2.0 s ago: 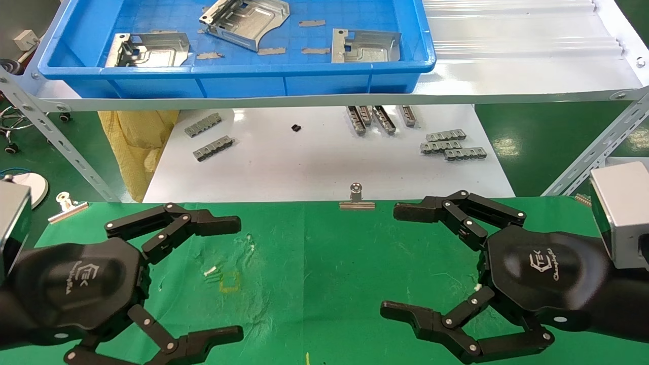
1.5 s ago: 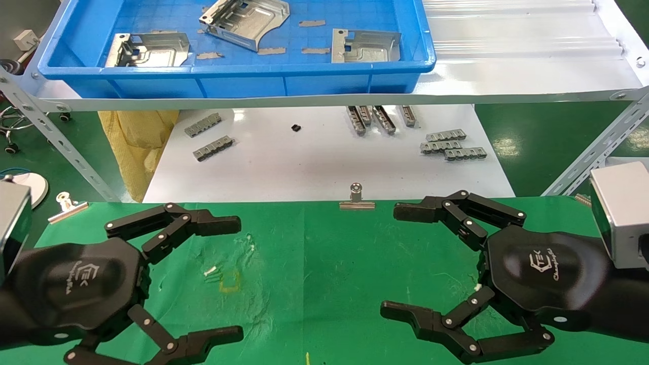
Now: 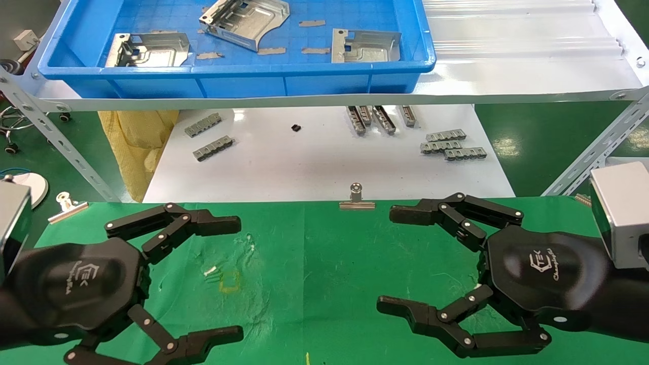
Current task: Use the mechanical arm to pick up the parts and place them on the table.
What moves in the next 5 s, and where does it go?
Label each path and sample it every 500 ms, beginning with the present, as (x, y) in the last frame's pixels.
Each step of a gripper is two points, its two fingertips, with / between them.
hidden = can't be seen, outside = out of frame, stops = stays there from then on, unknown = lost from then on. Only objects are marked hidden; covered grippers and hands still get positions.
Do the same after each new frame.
stamped metal bracket: (244, 19) (244, 19) (244, 19) (244, 19) (244, 19) (244, 19) (244, 19) (244, 19) (250, 12) (259, 2) (261, 153)
robot's left gripper: (237, 318)/(236, 231) (237, 318)/(236, 231) (237, 319)/(236, 231) (242, 274)/(235, 195) (263, 37)/outside outside outside (232, 3)/outside outside outside (254, 107)/(251, 99)
robot's right gripper: (385, 304)/(391, 210) (376, 286)/(381, 222) (371, 263)/(373, 239) (371, 253)/(371, 248) (371, 253)/(371, 248) (371, 253)/(371, 248) (371, 258)/(372, 243) (373, 278)/(378, 227) (382, 300)/(389, 213) (387, 308)/(394, 209) (387, 308)/(394, 208)

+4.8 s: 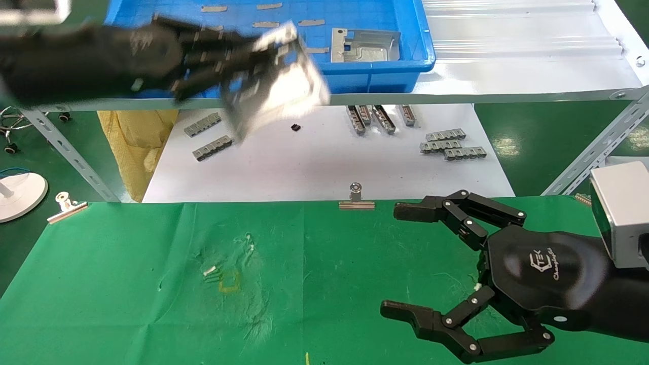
stamped metal bracket: (275, 81) (241, 262) (222, 276) stops
robot's left gripper: (257, 34)/(253, 27) (244, 208)/(243, 200) (229, 248)/(230, 241) (236, 242)/(236, 229) (239, 241)/(235, 210) (235, 249)/(230, 206) (233, 251)/(229, 205) (233, 251)/(229, 205) (234, 250)/(229, 203) (238, 240)/(230, 192) (239, 237)/(228, 186)

